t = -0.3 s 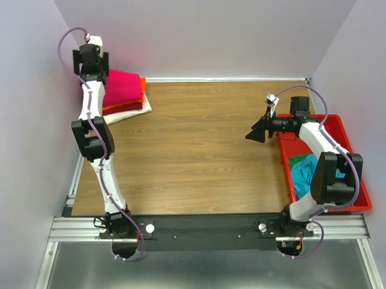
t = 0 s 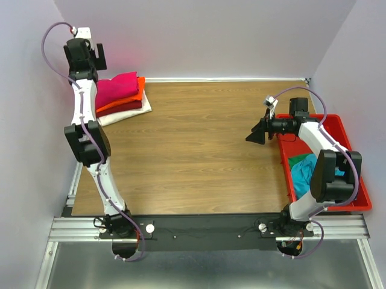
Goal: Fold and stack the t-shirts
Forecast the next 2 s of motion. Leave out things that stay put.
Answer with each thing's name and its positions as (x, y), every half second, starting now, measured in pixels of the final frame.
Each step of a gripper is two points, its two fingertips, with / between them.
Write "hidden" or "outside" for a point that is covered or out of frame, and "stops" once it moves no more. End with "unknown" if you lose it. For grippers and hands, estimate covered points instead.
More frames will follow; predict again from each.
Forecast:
robot's left gripper: (76, 63)/(98, 61) (99, 48)/(111, 48) (135, 100)/(138, 98) (137, 106)/(141, 104) (107, 78)/(122, 77)

